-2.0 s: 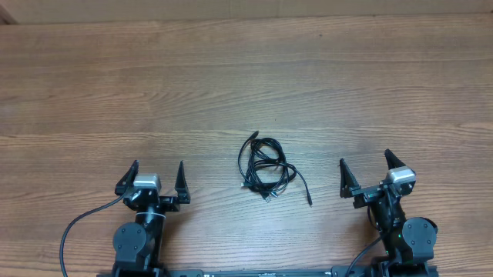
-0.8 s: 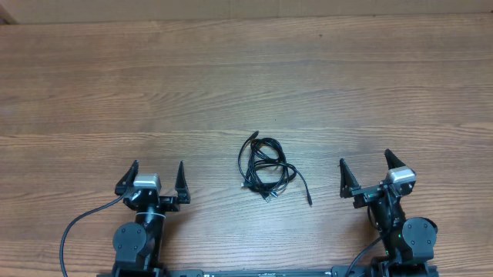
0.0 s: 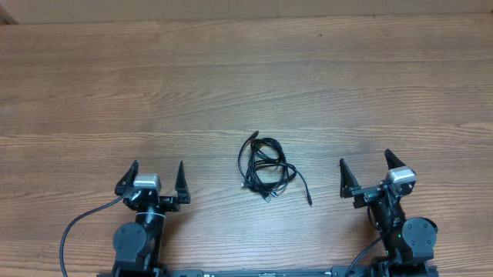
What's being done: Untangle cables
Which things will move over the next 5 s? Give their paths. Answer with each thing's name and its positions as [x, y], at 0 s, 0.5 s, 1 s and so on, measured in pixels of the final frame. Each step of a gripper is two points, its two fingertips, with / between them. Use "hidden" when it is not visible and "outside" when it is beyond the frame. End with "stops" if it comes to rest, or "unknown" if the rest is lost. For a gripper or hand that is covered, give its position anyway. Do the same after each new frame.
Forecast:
robot's left gripper: [139, 162]/[181, 163] [139, 162]/[181, 163] [139, 162]/[181, 163] [139, 162]/[181, 163] [142, 161]/[183, 164] [142, 165]/[185, 171] [153, 167]/[195, 177] [165, 162]/[204, 170] [196, 155]/[232, 164] [219, 154]/[255, 161] [222, 158]/[257, 163]

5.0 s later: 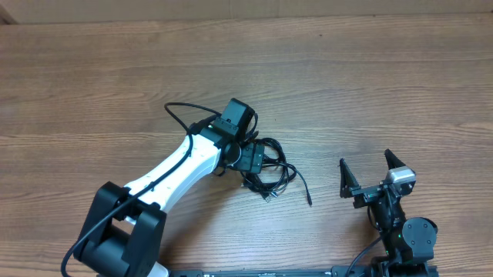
black cable bundle: [268, 166] [268, 166] [269, 166] [275, 164] [275, 164] [263, 167] [259, 160] [267, 144] [291, 140] [302, 136] [305, 136]
robot's left gripper: [222, 158]/[257, 163] [223, 158]/[258, 162] [224, 156]/[258, 161] [227, 158]/[260, 163] [234, 158]/[256, 161] [246, 161]/[246, 161] [246, 146]/[246, 146] [248, 141]/[248, 141] [282, 135]/[282, 135] [287, 133]/[287, 134] [292, 133]/[292, 134]
robot's right gripper: [343, 160]/[384, 151] [343, 160]/[384, 151] [343, 160]/[384, 151] [343, 160]/[384, 151] [343, 160]/[384, 151] [343, 160]/[384, 151] [343, 160]/[384, 151] [343, 160]/[384, 151] [347, 156]/[389, 146] [354, 168]/[396, 156] [344, 165]/[379, 160]

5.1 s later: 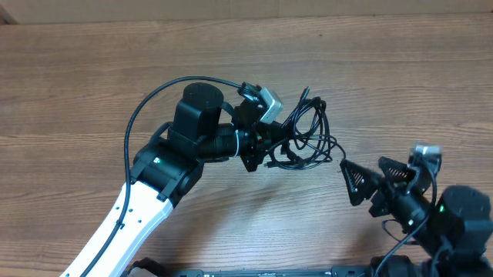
black cable bundle: [306, 135] [308, 126] [309, 117] [314, 121] [318, 125] [319, 124] [313, 126] [305, 144] [300, 154] [302, 156] [310, 159]
robot's left gripper: [292, 134]/[292, 134] [294, 134]/[294, 134] [296, 113]/[296, 113] [301, 109]/[301, 109] [312, 119]/[312, 119] [320, 119]/[320, 119] [305, 123]/[305, 123] [293, 149]/[293, 149] [288, 167]/[288, 167] [288, 165]/[288, 165] [301, 185]/[301, 185]
robot's right gripper: [343, 163]/[377, 160] [333, 160]/[363, 153] [325, 171]/[347, 162] [330, 164]/[355, 163] [329, 150]/[355, 159] [326, 152]/[353, 167] [325, 156]/[352, 170] [316, 162]/[338, 159] [314, 161]/[335, 149] [313, 165]/[336, 143] [315, 151]/[340, 119]

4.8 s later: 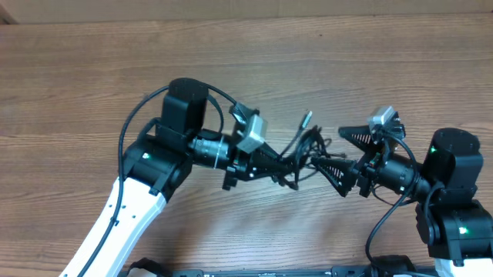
black cable bundle: [305, 155] [317, 165] [315, 164] [324, 149] [330, 141] [334, 136] [334, 136] [335, 136] [335, 137] [334, 138] [330, 142]
robot's left gripper: [291, 171]/[291, 171] [305, 186]/[305, 187] [306, 174]/[305, 183] [279, 129]/[292, 168] [287, 134]/[314, 169] [278, 126]/[314, 133] [303, 130]/[336, 139] [303, 134]/[330, 130] [302, 136]/[331, 127] [304, 139]/[333, 127] [304, 137]/[326, 125]
robot's right gripper: [314, 158]/[338, 130] [323, 141]/[329, 133] [326, 140]/[326, 140] [344, 131]/[344, 131] [355, 127]/[355, 127] [350, 127]/[350, 127] [350, 128]/[350, 128] [350, 128]/[350, 128] [350, 129]/[350, 129] [349, 130]/[349, 130] [343, 133]/[343, 133]

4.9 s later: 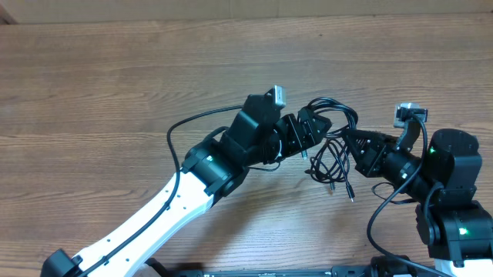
black cable bundle: [330, 142] [330, 143] [329, 144] [327, 147] [325, 152] [323, 158] [321, 156] [319, 148] [317, 140] [314, 141] [313, 147]
robot's left gripper: [302, 137]/[329, 124] [312, 136]/[322, 129] [318, 133]/[318, 133] [315, 135]/[315, 135] [306, 148]/[306, 148] [315, 145]/[315, 145] [310, 143]/[324, 151] [289, 137]/[324, 151] [295, 141]/[315, 131] [297, 141]/[315, 122] [307, 138]/[320, 124]
robot's right gripper: [344, 133]/[344, 133] [342, 135]/[342, 135] [342, 135]/[342, 135] [334, 135]/[349, 135] [334, 142]/[349, 133] [326, 155]/[338, 142] [330, 151]/[330, 151] [339, 136]/[339, 136] [335, 118]/[335, 118] [328, 126]/[328, 126] [324, 131]/[324, 131]

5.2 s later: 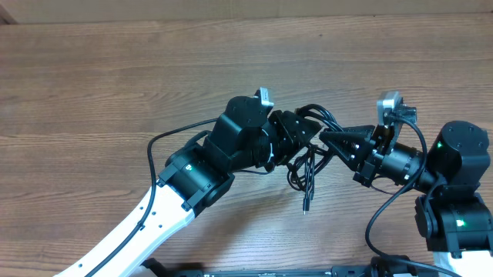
black cable bundle: [313, 148] [312, 152] [304, 149] [293, 145] [297, 145] [300, 147] [304, 145] [299, 144] [294, 143] [296, 148] [297, 151]
robot's left gripper: [309, 134]/[317, 126] [312, 131]/[312, 131] [308, 129]/[308, 129] [287, 128]/[287, 128] [291, 128]/[291, 128] [291, 128]/[291, 128] [292, 127]/[292, 127] [290, 125]/[290, 125] [287, 127]/[287, 127] [295, 132]/[295, 132] [294, 133]/[294, 133]
robot's right gripper: [323, 133]/[323, 133] [323, 137]/[323, 137] [330, 136]/[330, 136] [324, 137]/[348, 128] [326, 136]/[333, 129] [335, 133]/[335, 133] [344, 144]/[344, 144] [345, 153]/[345, 153] [325, 142]/[333, 138] [320, 140]/[330, 131] [322, 135]/[325, 133]

